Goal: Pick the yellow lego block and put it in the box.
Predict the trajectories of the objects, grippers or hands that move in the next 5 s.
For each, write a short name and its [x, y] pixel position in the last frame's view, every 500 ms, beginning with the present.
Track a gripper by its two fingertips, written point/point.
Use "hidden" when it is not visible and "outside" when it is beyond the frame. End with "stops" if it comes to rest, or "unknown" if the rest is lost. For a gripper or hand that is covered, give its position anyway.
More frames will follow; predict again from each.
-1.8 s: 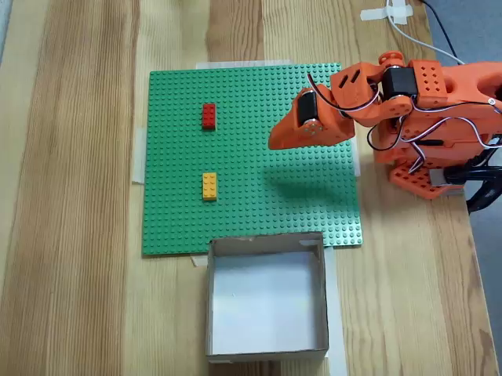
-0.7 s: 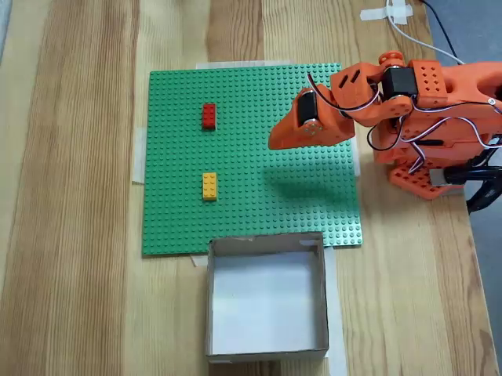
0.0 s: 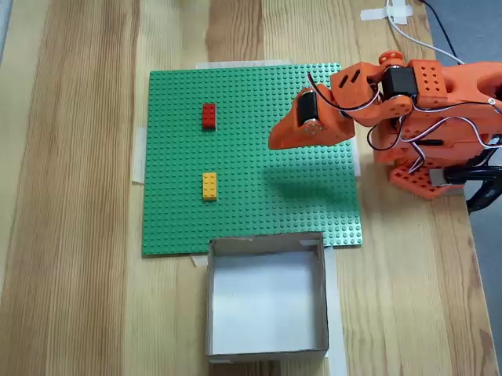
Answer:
gripper: [274, 150]/[274, 150] [274, 150]/[274, 150] [274, 150]/[274, 150] [283, 149]/[283, 149] [278, 144]/[276, 143] [260, 143]/[255, 142] [251, 157]/[243, 155] [232, 171]/[215, 169] [218, 183]/[199, 181] [216, 181]/[196, 179] [218, 172]/[198, 171]

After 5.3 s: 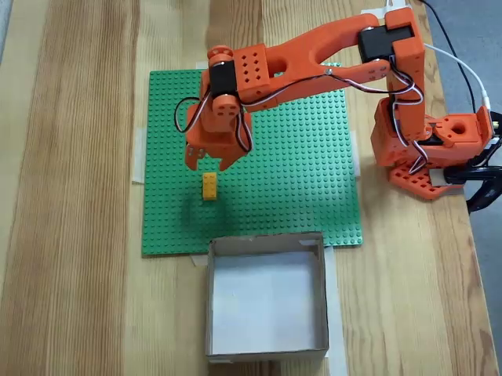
yellow lego block: [209, 186] [209, 186] [209, 186] [209, 186] [209, 186] [209, 186] [209, 186] [204, 184] [200, 182] [196, 180] [203, 179]
gripper: [223, 171]/[204, 170] [228, 174]/[208, 173] [233, 186]/[211, 187] [233, 189]/[211, 190] [229, 190]/[205, 191] [224, 193]/[200, 193] [219, 197]/[194, 197] [214, 191]/[189, 191] [212, 188]/[188, 188] [213, 184]/[191, 184] [216, 183]/[206, 183]

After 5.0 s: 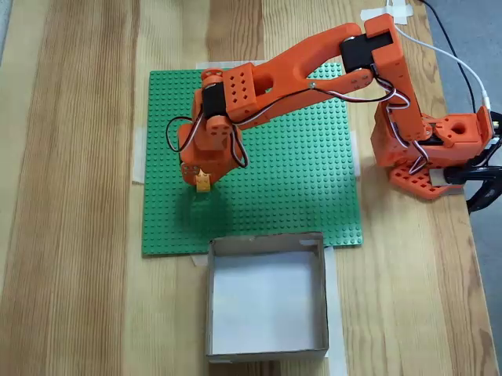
yellow lego block: [203, 179] [203, 175] [210, 168] [226, 176] [246, 196] [271, 221] [290, 246] [291, 267] [281, 284] [274, 297] [272, 303]
gripper: [216, 183]/[206, 183] [213, 181]/[203, 181] [214, 171]/[204, 171] [229, 178]/[218, 179] [242, 196]/[231, 198] [272, 221]/[262, 225] [293, 242]/[284, 248] [292, 263]/[284, 270] [284, 281]/[276, 287] [279, 294]/[270, 301] [279, 298]/[271, 305]

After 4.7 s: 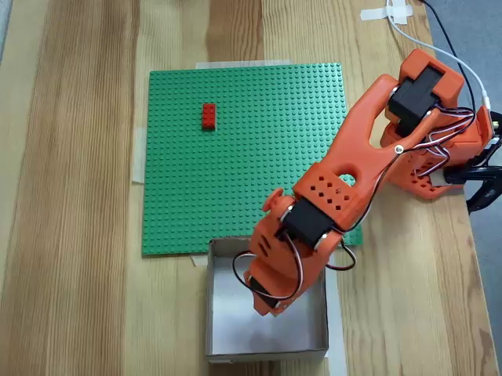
yellow lego block: [272, 302] [272, 303] [271, 309] [266, 325] stops
gripper: [278, 298]/[270, 305] [276, 301]/[268, 308] [277, 301]/[269, 308] [279, 298]/[261, 313] [254, 262]/[243, 267] [232, 181]/[231, 181] [251, 130]/[251, 130] [266, 142]/[266, 142] [267, 147]/[267, 147] [275, 152]/[275, 152] [275, 153]/[275, 153]

